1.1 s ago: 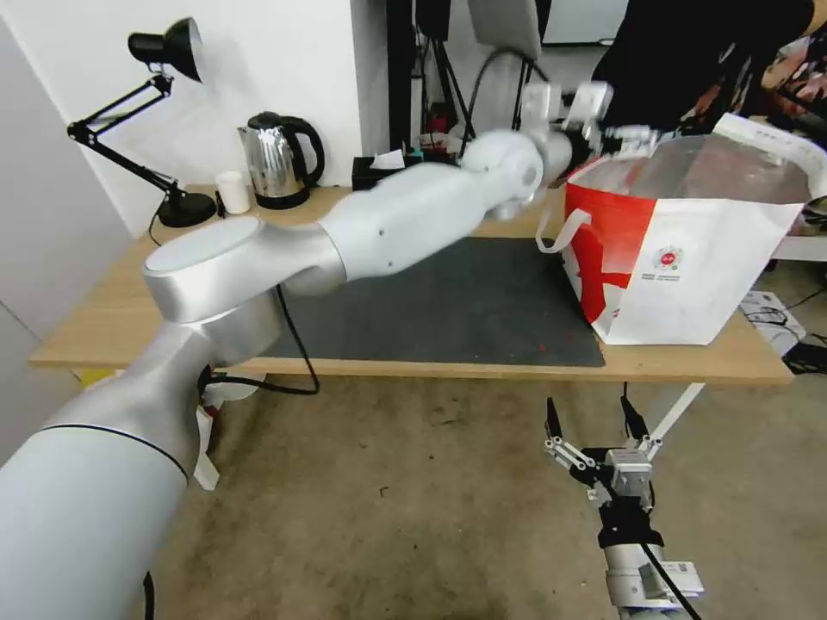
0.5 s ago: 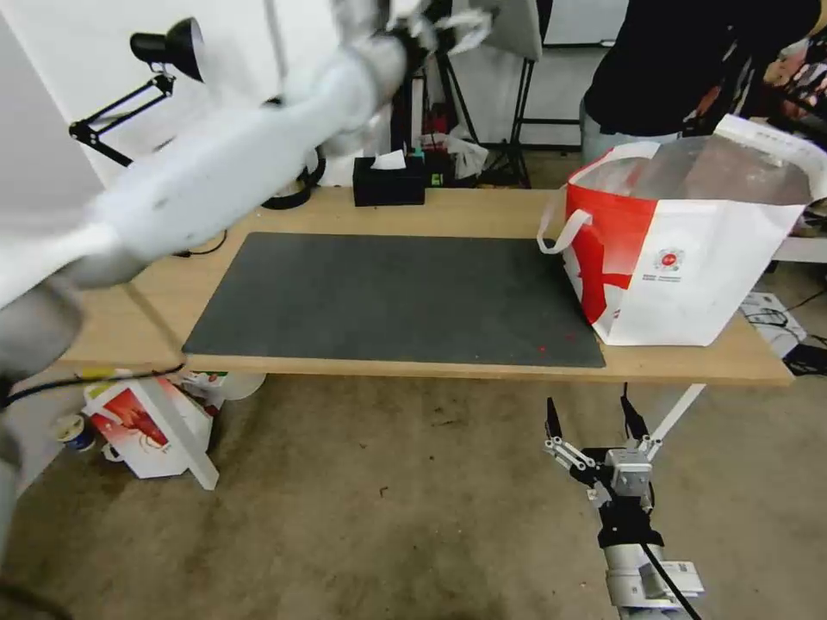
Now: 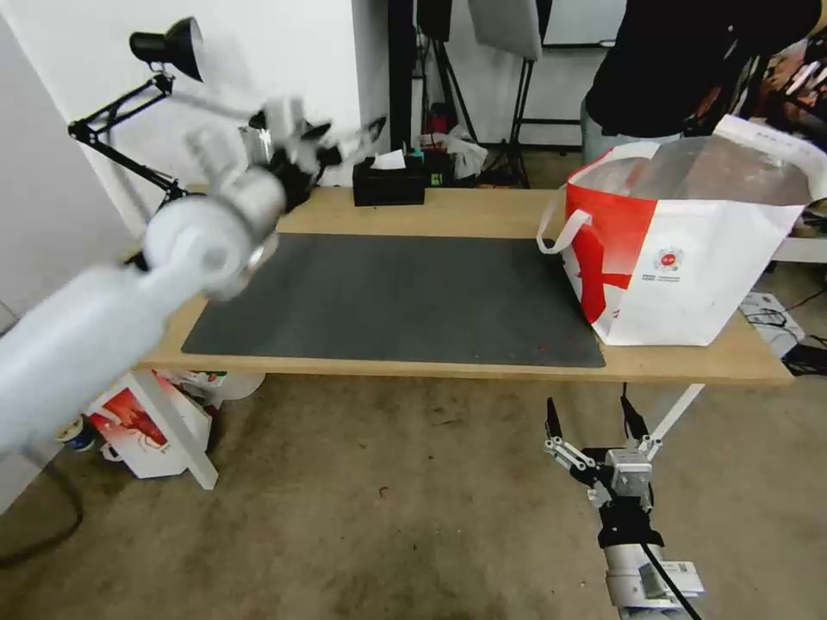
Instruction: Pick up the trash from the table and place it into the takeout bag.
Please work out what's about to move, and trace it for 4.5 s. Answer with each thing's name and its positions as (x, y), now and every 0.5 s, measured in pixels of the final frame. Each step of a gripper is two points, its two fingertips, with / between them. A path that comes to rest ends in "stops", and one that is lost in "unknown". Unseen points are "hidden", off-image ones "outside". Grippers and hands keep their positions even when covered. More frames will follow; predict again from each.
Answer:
left gripper: (329, 124)/(385, 118) (282, 218)/(335, 213) (250, 255)/(309, 251) (219, 293)/(284, 288) (209, 334)/(279, 329) (215, 360)/(288, 354) (222, 374)/(293, 369) (228, 387)/(298, 385) (231, 393)/(300, 393) (233, 394)/(301, 395)

